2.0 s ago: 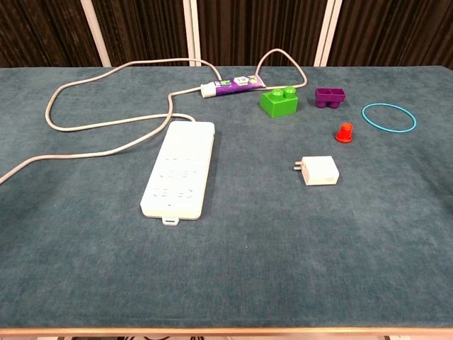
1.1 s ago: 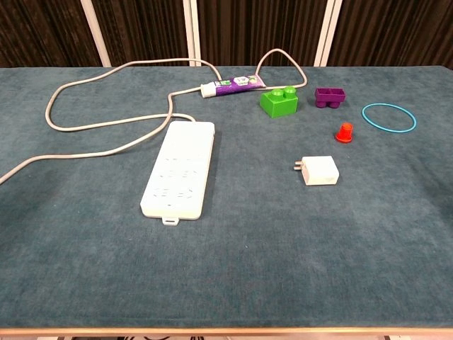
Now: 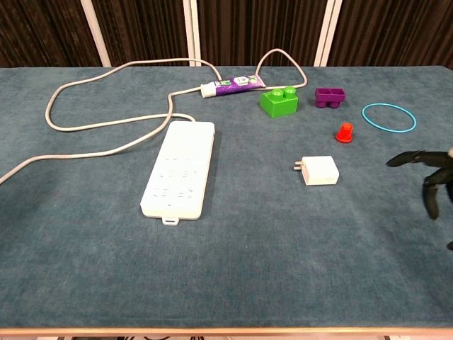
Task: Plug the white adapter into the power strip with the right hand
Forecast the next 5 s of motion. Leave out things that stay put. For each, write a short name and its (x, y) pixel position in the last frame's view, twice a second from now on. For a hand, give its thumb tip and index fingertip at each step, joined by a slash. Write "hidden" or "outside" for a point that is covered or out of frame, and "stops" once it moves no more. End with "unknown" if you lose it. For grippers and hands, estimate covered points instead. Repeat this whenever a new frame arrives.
white plug adapter: (319, 171) (319, 171) (319, 171) (319, 169) (317, 169) (318, 169) (319, 169) (321, 171) (323, 174) (326, 178) (326, 177)
right robot hand: (448, 246)/(388, 164) (386, 246)/(340, 175) (360, 237)/(323, 169) (356, 232)/(323, 166) (355, 234)/(321, 165) (358, 238)/(323, 168) (362, 241)/(323, 173) (368, 247)/(325, 178) (378, 245)/(343, 202) (386, 211)/(354, 168) (397, 168)/(367, 127)

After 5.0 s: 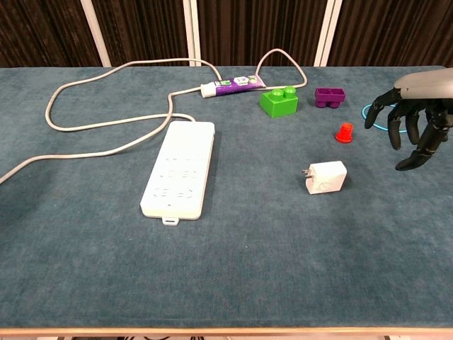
white plug adapter: (326, 177) (326, 177) (326, 177) (326, 177) (321, 177) (307, 176) (302, 176) stops
right robot hand: (397, 168)/(367, 127) (399, 193)/(368, 152) (394, 211)/(360, 171) (384, 213)/(352, 173) (375, 214)/(343, 174) (363, 215)/(330, 173) (360, 191)/(329, 141) (340, 187)/(314, 135) (322, 190)/(306, 154) (311, 185)/(302, 161) (305, 182)/(300, 163)

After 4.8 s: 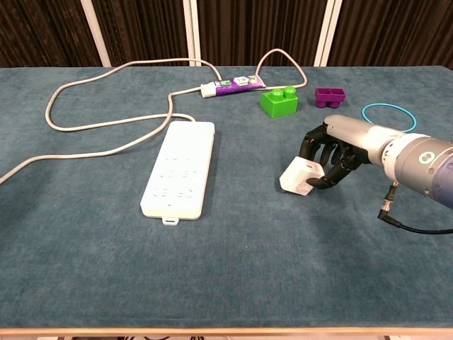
white plug adapter: (302, 176) (298, 178) (291, 170) (284, 163) (269, 159) (237, 139) (221, 112) (203, 109) (196, 116) (200, 124) (201, 125)
right robot hand: (308, 181)/(302, 162) (301, 184)/(297, 165) (293, 176)/(290, 156) (285, 169)/(282, 149) (270, 163)/(264, 146) (236, 140)/(232, 123) (220, 113)/(218, 96) (202, 111)/(201, 93) (195, 119)/(193, 102) (200, 127)/(197, 109) (201, 129)/(198, 110)

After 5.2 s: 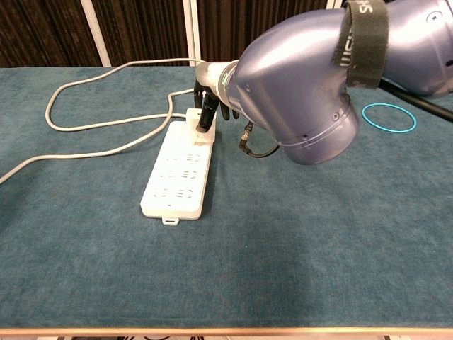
white plug adapter: (201, 125) (202, 127) (194, 129) (192, 131) (194, 131) (189, 131) (190, 131) stops
white power strip: (179, 171) (179, 171) (177, 172) (176, 173) (176, 173) (174, 173) (174, 173) (174, 173) (173, 174) stops
right robot hand: (201, 130)/(198, 110) (202, 131)/(199, 113) (195, 132)/(191, 114) (192, 135)/(188, 116) (195, 137)/(190, 116) (190, 138)/(185, 117) (190, 140)/(185, 117) (191, 141)/(185, 117) (189, 144)/(183, 118) stops

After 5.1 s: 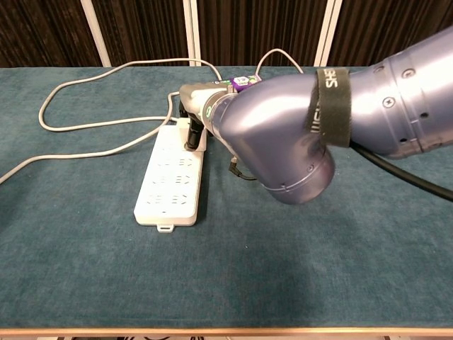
right robot hand: (190, 147)/(184, 120) (194, 155)/(181, 123) (191, 156)/(174, 110) (202, 109)/(188, 61) (226, 96)/(210, 75) (216, 125)/(200, 105) (201, 141)/(187, 121) (200, 142)/(185, 120) (197, 143)/(182, 122) (196, 145)/(182, 124) (200, 130)/(187, 102)

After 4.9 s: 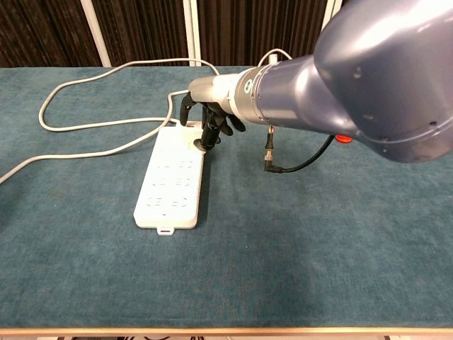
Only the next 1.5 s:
right robot hand: (197, 144)/(183, 124) (211, 73)/(200, 16) (382, 82)/(365, 1) outside

